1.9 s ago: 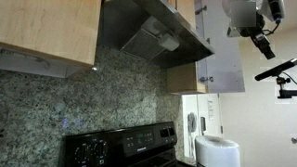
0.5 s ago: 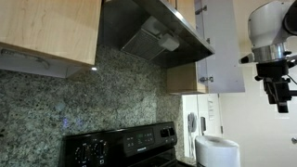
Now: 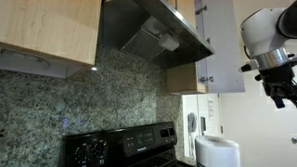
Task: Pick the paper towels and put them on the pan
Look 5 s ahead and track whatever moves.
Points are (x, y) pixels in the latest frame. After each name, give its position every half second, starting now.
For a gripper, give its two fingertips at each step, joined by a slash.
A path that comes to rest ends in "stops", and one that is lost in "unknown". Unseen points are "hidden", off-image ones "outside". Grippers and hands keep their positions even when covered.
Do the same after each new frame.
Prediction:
gripper: (280, 108)/outside (279, 113)/outside (279, 116)/outside (277, 149)/outside (281, 164)/outside (269, 153)/outside (253, 148)/(248, 163) (253, 158)/outside (250, 155)/outside (234, 139)/(226, 151) (246, 149)/(238, 163)

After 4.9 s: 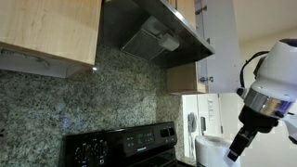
wrapped paper towel roll: (217, 154) (217, 154) (217, 154) (216, 154) (211, 153) (204, 153) (198, 153) (194, 152) (191, 152) (192, 152) (194, 152)
gripper: (241, 146)/(232, 158) (248, 149)/(240, 163) (239, 146)/(228, 157) (245, 156)/outside (232, 147)/(220, 157) (222, 148)/(209, 159) (214, 150)/(204, 159) (207, 150)/(202, 155) (205, 151)/(203, 153) (205, 152)/(203, 153) (209, 153)/(208, 154)

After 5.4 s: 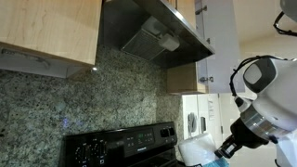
wrapped paper towel roll: (201, 153) (194, 164) (206, 163) stops
gripper: (219, 155)/(218, 155) (225, 142)/(224, 143) (226, 130)/(226, 130) (229, 134)/(224, 138) (224, 153)/outside (219, 160)/outside (219, 157)/outside (223, 163)/outside outside outside outside

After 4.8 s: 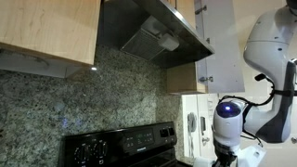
wrapped paper towel roll: (207, 163) (206, 163) (204, 164) (203, 164) stops
gripper: outside outside outside outside outside outside outside outside outside (227, 165)/outside outside

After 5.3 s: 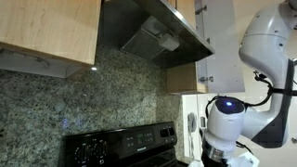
gripper: outside outside (206, 162)/outside (211, 165)/outside outside outside outside outside outside outside outside

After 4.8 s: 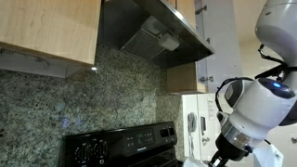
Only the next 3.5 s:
wrapped paper towel roll: (196, 163) (205, 159) (208, 158) (209, 156) (203, 153) (174, 164) (156, 165) (150, 165)
gripper: outside (223, 165)/(223, 165) (229, 164)/(228, 164) (227, 160)/(226, 161) (221, 132)/(220, 132) (204, 92)/(203, 92) (202, 70)/(201, 70) (208, 77)/(198, 76)

